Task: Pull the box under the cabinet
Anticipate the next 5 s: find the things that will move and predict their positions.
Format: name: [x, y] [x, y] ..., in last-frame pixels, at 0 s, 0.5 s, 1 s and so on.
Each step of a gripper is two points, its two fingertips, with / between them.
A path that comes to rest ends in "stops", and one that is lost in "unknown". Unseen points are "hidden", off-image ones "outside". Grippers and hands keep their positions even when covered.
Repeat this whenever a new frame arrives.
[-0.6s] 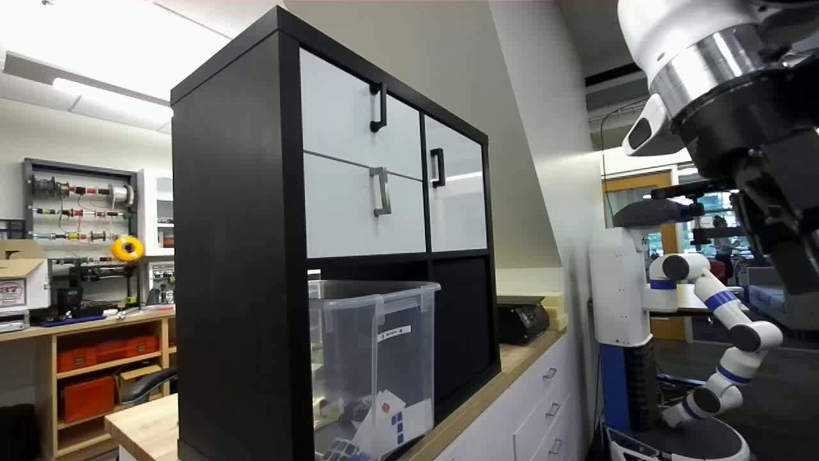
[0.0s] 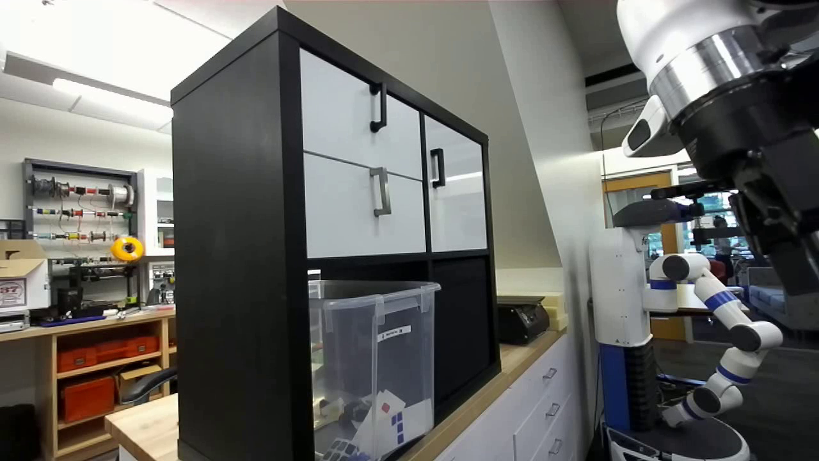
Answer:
gripper: [803, 294]/outside [750, 300]/[789, 300] [637, 304]/[658, 315] [554, 300]/[559, 312] [506, 294]/[508, 305] [505, 294]/[507, 305] [499, 311]/[503, 327] [472, 319]/[481, 341] [446, 301]/[456, 327] [425, 280]/[435, 307] [404, 282]/[415, 313]

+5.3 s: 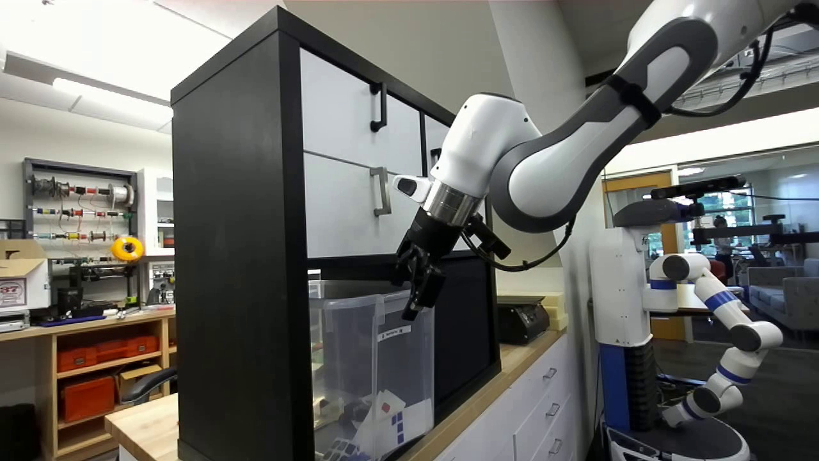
clear plastic box: [343, 366] [343, 366] [344, 366] [345, 366] [354, 368] [374, 372] [390, 375] stops
gripper: [395, 286]/[406, 318] [385, 291]/[398, 325] [383, 302]/[392, 324] [382, 303]/[389, 318] [397, 304]/[405, 319] [428, 306]/[439, 321] [454, 309]/[471, 329] [457, 299]/[491, 335] [453, 288]/[489, 325] [464, 274]/[500, 305] [505, 276]/[540, 293]

